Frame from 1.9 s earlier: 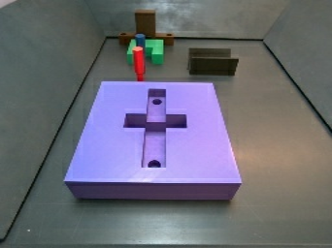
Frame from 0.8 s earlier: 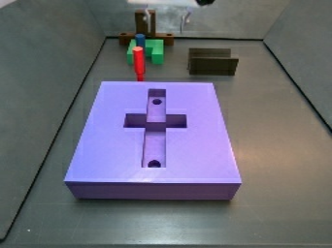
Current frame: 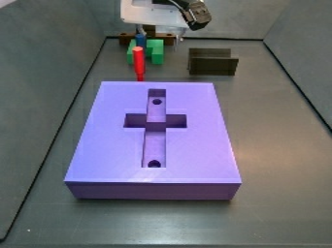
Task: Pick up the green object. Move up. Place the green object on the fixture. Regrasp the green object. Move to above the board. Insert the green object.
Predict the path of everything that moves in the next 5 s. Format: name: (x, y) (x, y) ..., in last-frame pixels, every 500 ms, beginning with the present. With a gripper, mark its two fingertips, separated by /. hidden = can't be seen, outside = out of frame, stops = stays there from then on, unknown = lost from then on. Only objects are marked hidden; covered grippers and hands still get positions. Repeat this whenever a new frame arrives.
green U-shaped block: (146, 51) (146, 51) (146, 51) (146, 51) (146, 51) (147, 50) (146, 48) (147, 48) (147, 47) (146, 31) (155, 28)
gripper: (175, 50)/(146, 48) (174, 56)/(145, 54) (173, 58)/(145, 56) (172, 60)/(145, 57) (172, 60)/(144, 57) (167, 59)/(149, 58) (164, 58)/(152, 57) (163, 57)/(151, 56) (164, 56)/(151, 55) (164, 39)/(151, 39) (168, 37)/(155, 36)

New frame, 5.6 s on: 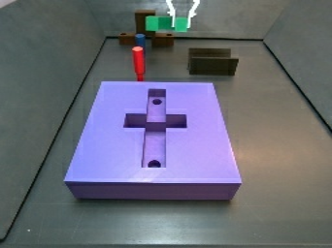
green U-shaped block: (167, 23) (179, 21) (193, 23) (207, 28) (212, 34) (216, 41) (217, 46) (219, 52) stops
gripper: (188, 27)/(173, 26) (203, 19)/(187, 19) (216, 21)/(201, 22) (234, 22)/(217, 23) (237, 32)/(221, 33) (242, 34)/(226, 35) (244, 46)/(229, 46) (253, 49)/(219, 50) (266, 28)/(230, 31) (278, 23)/(240, 25) (282, 21)/(245, 23)

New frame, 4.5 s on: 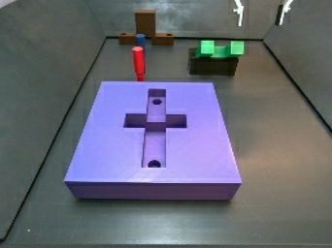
gripper: (278, 23)/(240, 25) (282, 21)/(245, 23) (275, 16)/(240, 18) (268, 12)/(233, 12) (264, 19)/(230, 18) (257, 38)/(223, 36) (253, 51)/(220, 46) (247, 56)/(216, 50) (249, 52)/(218, 47) (248, 56)/(218, 50) (240, 53)/(227, 51)

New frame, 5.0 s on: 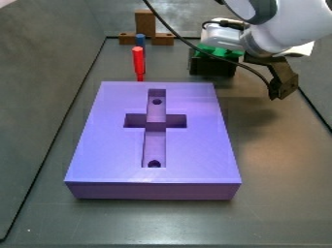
green U-shaped block: (218, 52) (222, 49) (221, 51) (218, 51) (230, 4) hidden hidden hidden hidden hidden (165, 61)
gripper: (240, 53)/(227, 51) (243, 52)/(229, 50) (243, 53)/(229, 51) (240, 53)/(226, 50) outside outside outside outside outside outside (204, 60)/(177, 59)

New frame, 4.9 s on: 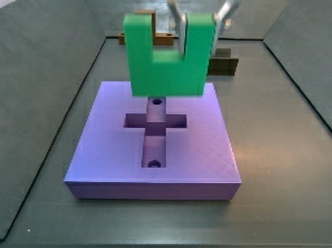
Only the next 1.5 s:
green U-shaped block: (169, 56) (151, 81) (153, 89) (154, 97)
gripper: (209, 51)/(180, 51) (189, 78)/(164, 77) (194, 91)/(169, 91) (189, 94)/(165, 93)

